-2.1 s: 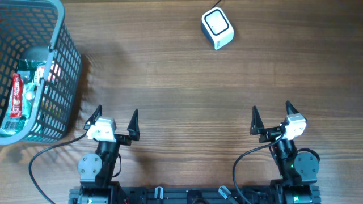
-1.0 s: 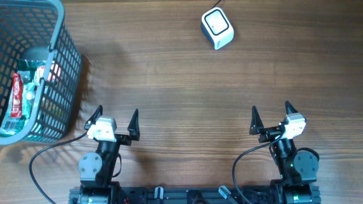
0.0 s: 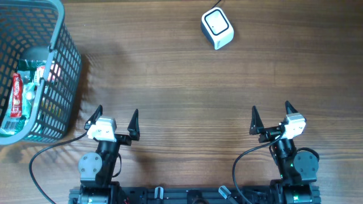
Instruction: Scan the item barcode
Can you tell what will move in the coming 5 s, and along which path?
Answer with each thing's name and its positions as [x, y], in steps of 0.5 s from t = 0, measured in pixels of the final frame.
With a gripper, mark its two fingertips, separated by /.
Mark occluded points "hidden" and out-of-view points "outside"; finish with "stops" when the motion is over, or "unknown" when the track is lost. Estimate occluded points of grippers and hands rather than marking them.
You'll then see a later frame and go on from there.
robot's left gripper: [106, 107]/[135, 110] [106, 107]/[135, 110] [106, 107]/[135, 110] [106, 107]/[135, 110] [106, 107]/[135, 110] [106, 107]/[135, 110] [106, 107]/[135, 110] [106, 107]/[135, 110] [106, 107]/[135, 110] [106, 107]/[135, 110] [99, 97]/[132, 105]

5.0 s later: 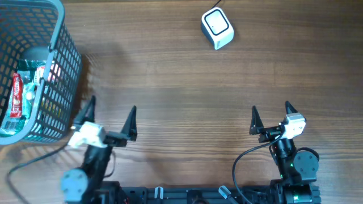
small yellow bottle with silver cap: [44, 103] [44, 103] [44, 103] [44, 103] [44, 103] [44, 103] [44, 103] [44, 104] [81, 100] [118, 96] [157, 101]
robot's left gripper: [99, 97]/[132, 105] [51, 35]/[101, 43] outside/[42, 33] [3, 89]/[36, 70] [19, 96]/[42, 83] [29, 98]/[46, 88] [33, 102]/[49, 93] [35, 99]/[45, 94] outside outside [108, 44]/[144, 44]

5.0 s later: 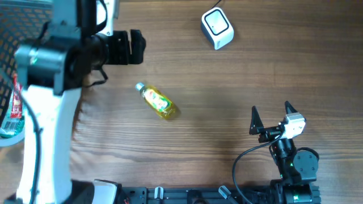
small yellow bottle with silver cap: [157, 101] [157, 101] [157, 101] [157, 101] [156, 100] [156, 97] [154, 80] [171, 71] [181, 68] [185, 73] [191, 75]
robot's left gripper: [108, 44]/[144, 44] [133, 68]/[160, 55] [137, 95]/[155, 75] [143, 100]/[156, 84] [146, 102]/[155, 91] [148, 92]/[155, 87] [136, 67]/[148, 63] [161, 59]/[175, 57] [177, 65]/[191, 65] [182, 61]/[197, 60] [188, 70]/[200, 70]

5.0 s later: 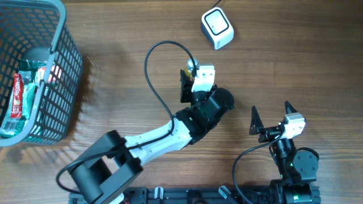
small yellow bottle with silver cap: [191, 75] [193, 77] [195, 79] [196, 82] [195, 83] stops
robot's left gripper: [187, 70]/[199, 70] [191, 71]/[203, 71] [191, 74]/[203, 75] [189, 77]/[205, 78] [181, 69]/[209, 69] [130, 44]/[166, 40] outside outside/[29, 9] [4, 37]/[21, 13] [26, 65]/[47, 42] [35, 77]/[56, 57]

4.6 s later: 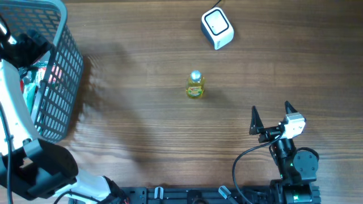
green cup with pink top: [49, 75] [50, 76] [50, 77] [50, 77] [47, 75] [43, 71] [41, 52] [81, 46] [146, 80] [153, 92] [151, 91]
robot's left gripper: [25, 67]/[47, 44] [37, 78]/[58, 59] [41, 77]/[62, 63] [42, 77]/[60, 66] [39, 82]/[63, 67] [51, 81]/[59, 76] outside/[3, 24] [86, 54]/[100, 50] [148, 76]/[159, 74] [147, 89]/[158, 88] [136, 83]/[162, 79]

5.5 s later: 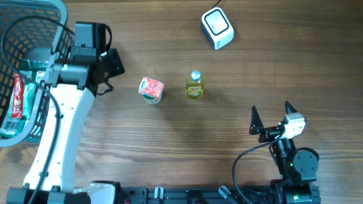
green cup with pink top: [151, 91] [152, 91] [153, 91] [159, 90] [166, 90] stops
robot's left gripper: [110, 64]/[111, 64] [133, 89]/[134, 89] [139, 93]/[140, 93] [145, 98]/[146, 98] [154, 101]/[155, 101] [131, 69]/[136, 68] outside [9, 18]/[29, 13] [5, 54]/[39, 42] outside/[22, 64] [1, 96]/[32, 88]

